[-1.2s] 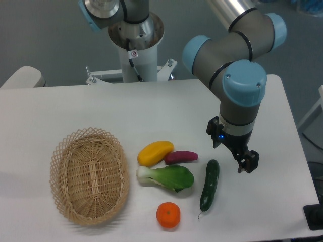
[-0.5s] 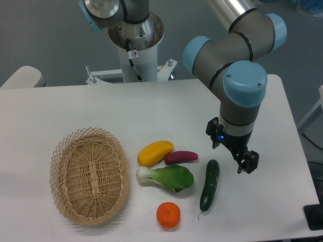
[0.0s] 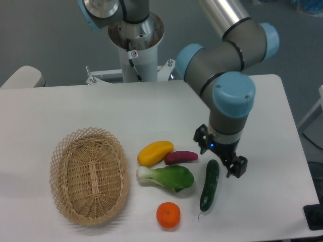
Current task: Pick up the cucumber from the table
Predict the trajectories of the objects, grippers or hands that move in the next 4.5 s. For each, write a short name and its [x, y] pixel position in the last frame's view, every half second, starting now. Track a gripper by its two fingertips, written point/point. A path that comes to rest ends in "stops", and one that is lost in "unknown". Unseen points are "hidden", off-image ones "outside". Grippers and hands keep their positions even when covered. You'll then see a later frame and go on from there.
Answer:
dark green cucumber: [210, 185] [210, 185] [210, 185] [210, 185] [210, 185] [210, 185] [210, 185] [213, 186] [210, 187] [186, 184]
gripper: [228, 174]/[204, 153] [214, 191]/[187, 175] [223, 192]/[199, 174] [232, 198]/[209, 179] [230, 191]/[207, 175] [226, 189]/[202, 176] [223, 189]/[206, 180] [220, 188]/[211, 182] [226, 190]/[217, 184] [185, 183]/[175, 175]

